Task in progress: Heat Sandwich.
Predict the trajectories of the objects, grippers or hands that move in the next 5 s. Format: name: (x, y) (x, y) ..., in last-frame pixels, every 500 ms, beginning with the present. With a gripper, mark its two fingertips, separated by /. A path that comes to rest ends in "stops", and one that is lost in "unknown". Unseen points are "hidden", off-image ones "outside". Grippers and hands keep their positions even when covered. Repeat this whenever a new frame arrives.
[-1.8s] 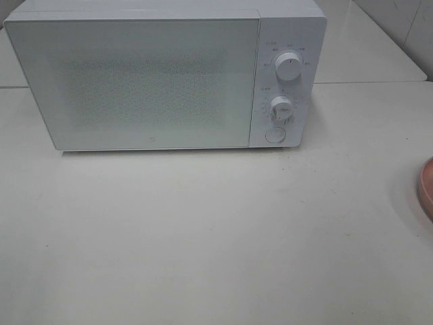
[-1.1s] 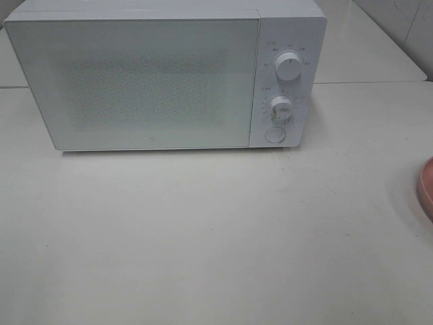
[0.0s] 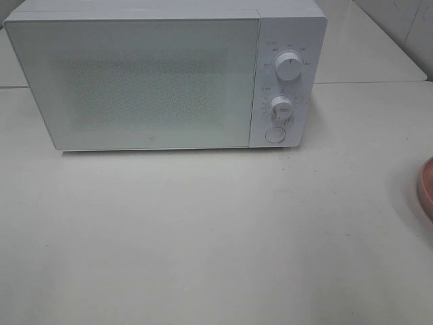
black robot gripper: outside (426, 88)/(428, 76) (392, 105)/(395, 94) (358, 122)/(362, 112) (310, 146)/(315, 139) (288, 154)/(293, 149) (289, 144)/(294, 139) (302, 148)/(305, 143) (309, 158)/(309, 152) (296, 168)/(297, 163) (280, 164)/(281, 158)

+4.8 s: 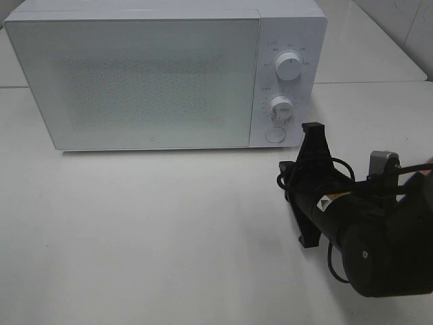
white microwave door: (141, 83) (141, 83) (141, 83) (141, 83) (140, 87) (138, 95) (129, 109) (88, 143) (69, 157) stops
black robot gripper: (281, 169)/(282, 164) (278, 155)/(279, 150) (275, 142)/(276, 137) (274, 139)/(275, 134) (273, 137)/(274, 133) (273, 137)/(274, 132) (273, 136)/(274, 132) (273, 136)/(274, 132) (273, 135)/(273, 131) (279, 142)/(279, 137) (274, 165)/(277, 161)

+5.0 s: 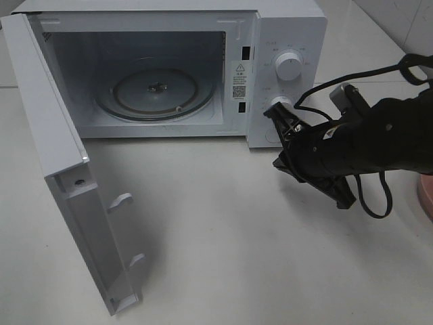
black robot gripper: (274, 165)/(277, 161) (286, 195)/(303, 193) (308, 216)/(337, 212) (358, 211)/(392, 204) (402, 199)/(432, 191) (402, 194)/(432, 186) (394, 211)/(432, 200) (398, 219)/(432, 208) (417, 219)/(432, 212) (428, 219)/(432, 214) (429, 221)/(432, 217)

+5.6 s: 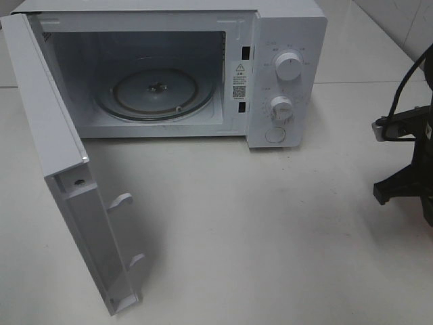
pink plate: hidden hidden (426, 205) (400, 206) (354, 212) (306, 209) (279, 200) (273, 188) (267, 176) (252, 166) (226, 156)
sandwich: hidden hidden hidden (407, 204) (363, 206) (317, 200) (291, 191) (283, 179) (275, 167) (260, 156) (234, 148)
black robot gripper: (430, 225)/(432, 220) (420, 231)/(426, 226) (398, 238)/(405, 232) (367, 251)/(374, 242) (345, 267)/(350, 257) (329, 267)/(333, 256) (321, 249)/(325, 237) (318, 229)/(321, 217) (315, 209)/(318, 197) (302, 192)/(304, 182) (273, 182)/(275, 172)

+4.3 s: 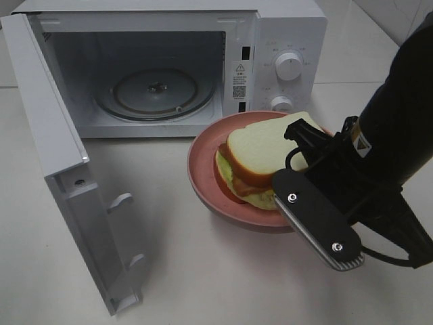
pink plate: (263, 169) (236, 160) (210, 151) (185, 141) (168, 130) (154, 118) (149, 106) (146, 101) (155, 91) (162, 89) (166, 90)
sandwich: (271, 159) (245, 151) (219, 143) (195, 134) (181, 123) (166, 112) (159, 102) (157, 97) (166, 87) (172, 85) (175, 85)
black robot gripper: (313, 196)/(316, 186) (284, 186)/(287, 176) (256, 176)/(258, 166) (229, 165)/(231, 155) (209, 152)/(211, 143) (188, 140)/(190, 132) (176, 136)/(177, 127) (168, 133)/(169, 124) (173, 122)/(173, 114) (178, 120)/(178, 112) (179, 119)/(180, 110)

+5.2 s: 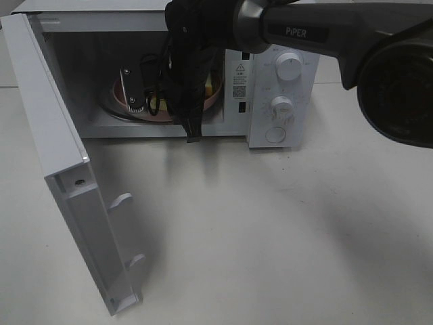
black robot gripper: (179, 120)/(180, 108) (180, 123)/(184, 108) (180, 127)/(188, 108) (190, 134)/(200, 116) (212, 149)/(225, 132) (240, 167)/(257, 151) (270, 184)/(295, 173) (318, 208)/(353, 190) outside outside outside

